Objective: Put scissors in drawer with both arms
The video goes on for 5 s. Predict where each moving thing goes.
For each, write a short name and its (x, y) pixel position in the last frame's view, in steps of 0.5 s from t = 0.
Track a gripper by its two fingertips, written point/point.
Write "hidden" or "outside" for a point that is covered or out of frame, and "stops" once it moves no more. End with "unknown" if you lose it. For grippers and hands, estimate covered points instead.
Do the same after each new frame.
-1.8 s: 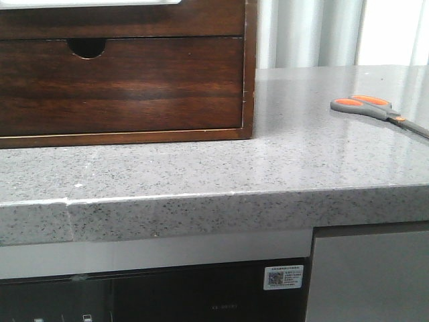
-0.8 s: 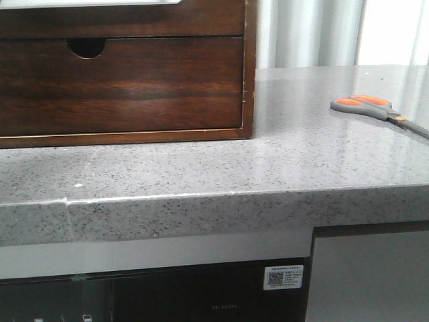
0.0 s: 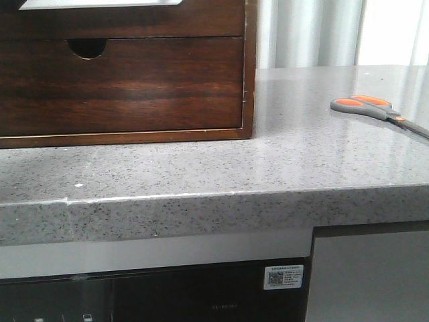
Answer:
gray and orange scissors: (379, 112) (379, 112) (379, 112) (379, 112) (379, 112) (379, 112) (379, 112) (379, 112) (379, 112) (381, 112) (382, 71)
right gripper: outside outside outside outside outside outside outside (373, 90)/(408, 91) (376, 113)/(408, 111) (381, 121)/(405, 118) (383, 78)/(402, 78)

